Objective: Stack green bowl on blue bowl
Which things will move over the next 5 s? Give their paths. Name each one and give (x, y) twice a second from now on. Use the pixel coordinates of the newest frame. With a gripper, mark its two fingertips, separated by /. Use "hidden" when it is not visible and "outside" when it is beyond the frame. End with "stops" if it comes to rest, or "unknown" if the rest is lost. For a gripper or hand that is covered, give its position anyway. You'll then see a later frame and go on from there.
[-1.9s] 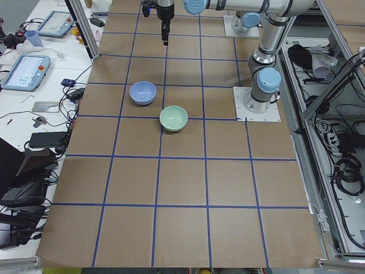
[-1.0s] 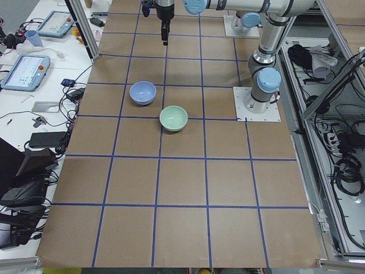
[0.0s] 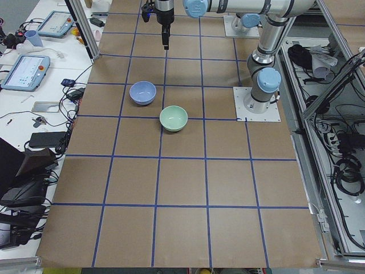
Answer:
robot's left gripper: (167, 50)/(168, 38) (169, 73)/(169, 60) (170, 99)/(172, 85) (171, 120)/(173, 106) (170, 130)/(173, 116) (169, 135)/(172, 121) (173, 138)/(175, 123) (175, 139)/(176, 124) (177, 138)/(177, 125) (177, 134)/(177, 131) (176, 133)/(176, 131)

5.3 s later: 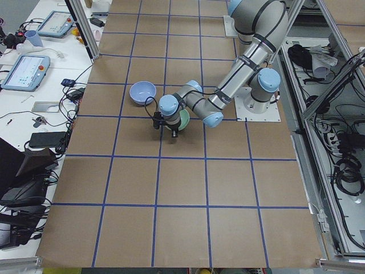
green bowl: (175, 118) (173, 111) (171, 104) (161, 93) (151, 81) (145, 79) (142, 82) (140, 85) (141, 88) (142, 91) (142, 91)
robot's left gripper: (177, 132)/(177, 130) (176, 128)/(176, 126) (173, 118)/(173, 116) (163, 104)/(163, 102) (153, 92)/(153, 91) (148, 92)/(148, 91) (143, 95)/(143, 94) (143, 97)/(143, 96) (143, 99)/(143, 97) (143, 101)/(142, 92) (141, 89)/(140, 77)

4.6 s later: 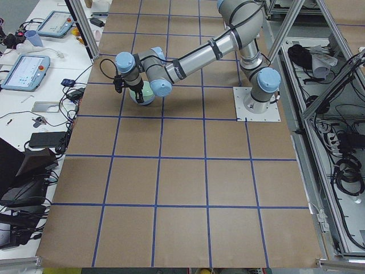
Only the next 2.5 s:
robot's left gripper: (143, 101)/(142, 90) (141, 85)/(141, 73) (150, 58)/(151, 47) (166, 44)/(167, 34) (169, 45)/(171, 34) (164, 45)/(166, 33)

